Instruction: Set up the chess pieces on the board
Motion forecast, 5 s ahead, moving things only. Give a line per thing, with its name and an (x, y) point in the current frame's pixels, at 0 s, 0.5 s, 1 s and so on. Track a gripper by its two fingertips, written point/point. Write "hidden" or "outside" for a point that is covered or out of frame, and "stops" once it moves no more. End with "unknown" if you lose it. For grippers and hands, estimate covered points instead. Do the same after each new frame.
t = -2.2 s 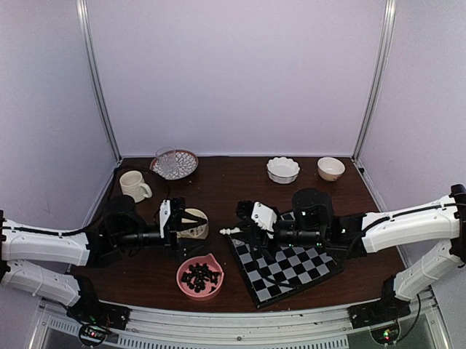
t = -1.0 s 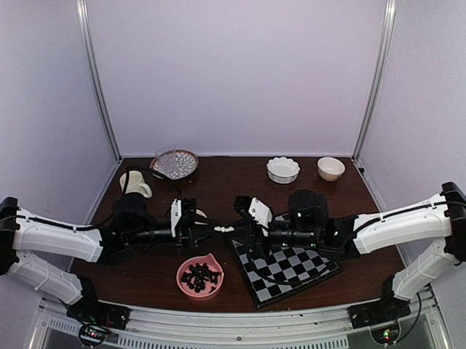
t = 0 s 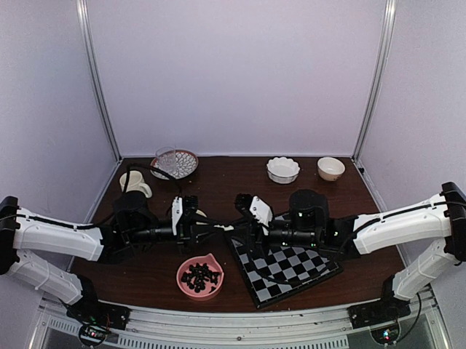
tall white chess piece: (224, 228) (229, 228) (240, 233) (256, 241) (264, 251) (263, 255) stops
left gripper: (224, 225)/(224, 230) (228, 225)/(227, 230) (240, 230)/(238, 235) (257, 239)/(254, 243) (266, 249)/(262, 253) (266, 253)/(259, 257) (246, 235)/(240, 240) (214, 215)/(207, 225) (199, 212)/(187, 230) (195, 211)/(183, 231) (194, 211)/(182, 231)
right gripper: (231, 222)/(228, 235) (249, 220)/(260, 234) (272, 211)/(285, 229) (296, 199)/(303, 220) (308, 193)/(312, 216) (308, 192)/(312, 216) (301, 196)/(308, 217) (281, 212)/(292, 229) (264, 231)/(275, 247) (258, 247)/(269, 258) (257, 251)/(268, 260)

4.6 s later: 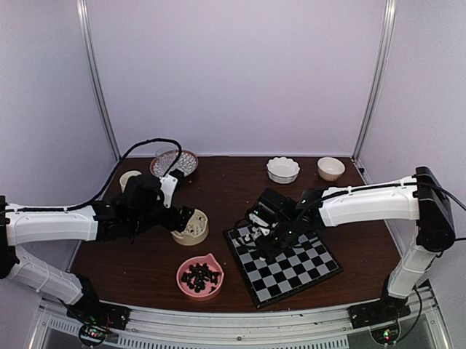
tall white chess piece: (263, 255) (263, 255) (263, 255) (263, 255) (264, 250) (267, 237) (269, 224) (271, 219) stops
right gripper: (257, 249)/(268, 260) (257, 251)/(268, 260) (258, 252)/(267, 259) (260, 253)/(266, 258) (261, 248)/(267, 253) (264, 236)/(270, 239) (266, 223)/(273, 226) (267, 218)/(274, 222) (266, 215)/(274, 220) (266, 210)/(275, 217) (272, 201)/(280, 212)

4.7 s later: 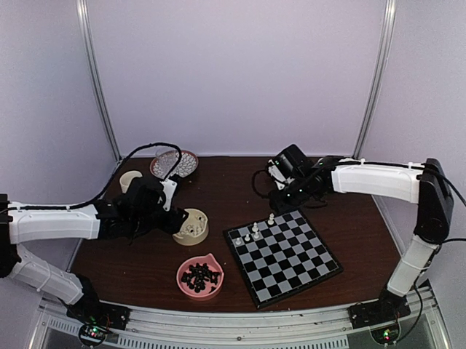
left gripper: (189, 214)/(177, 233) (189, 217)/(179, 233) (190, 220)/(182, 233) (191, 223)/(183, 234) (192, 226)/(185, 236) (193, 225)/(187, 232) (193, 224)/(188, 229) (194, 224)/(189, 229) (194, 226)/(189, 230) (197, 222)/(194, 227) (202, 218)/(199, 222)

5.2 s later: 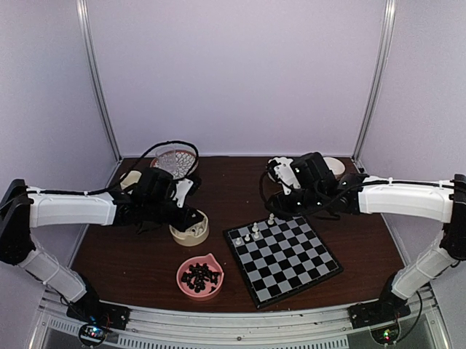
left gripper: (204, 216)/(201, 220) (235, 234)/(232, 237) (256, 251)/(253, 255) (263, 257)/(259, 261) (265, 257)/(255, 267) (236, 221)/(225, 234) (198, 200)/(185, 217) (187, 204)/(175, 225) (187, 204)/(175, 225) (187, 204)/(175, 225) (184, 206)/(172, 227)
right gripper: (267, 204)/(280, 217) (290, 215)/(302, 230) (301, 222)/(312, 238) (302, 224)/(313, 240) (298, 227)/(309, 242) (284, 229)/(296, 245) (261, 243)/(275, 256) (252, 255)/(266, 265) (256, 257)/(264, 262) (257, 255)/(263, 261) (238, 235)/(244, 240)

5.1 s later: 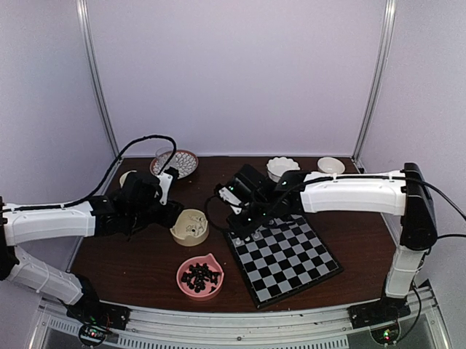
left gripper: (183, 207)/(172, 228) (182, 205)/(170, 227) (182, 205)/(170, 227) (182, 205)/(170, 227) (183, 209)/(172, 230) (186, 213)/(177, 232) (189, 218)/(181, 234) (190, 222)/(183, 235) (191, 226)/(185, 235) (193, 227)/(188, 234) (194, 226)/(190, 231)
right gripper: (235, 232)/(242, 237) (228, 232)/(235, 236) (231, 232)/(237, 236) (231, 232)/(237, 236) (226, 220)/(235, 228) (236, 216)/(246, 226) (248, 216)/(258, 227) stops

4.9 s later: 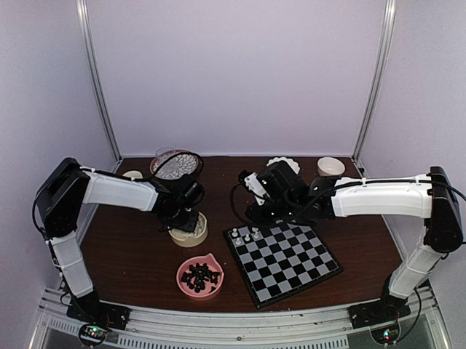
small white chess piece: hidden (189, 230) hidden hidden (188, 226) (211, 231) (238, 236) (254, 240) (257, 241) (259, 243) (259, 248)
left gripper: (195, 228)/(191, 233) (191, 221)/(187, 226) (194, 228)/(191, 232) (191, 224)/(188, 228) (188, 220)/(184, 224) (210, 226)/(206, 230) (238, 233)/(234, 239) (254, 238)/(251, 244) (256, 239)/(252, 246) (258, 241)/(254, 248) (258, 245)/(255, 251)
right gripper: (246, 214)/(256, 225) (247, 215)/(257, 227) (247, 215)/(257, 227) (247, 216)/(257, 227) (247, 216)/(258, 228) (261, 219)/(276, 235) (278, 223)/(297, 243) (286, 228)/(308, 250) (284, 235)/(306, 257) (279, 241)/(299, 261) (261, 242)/(264, 255)

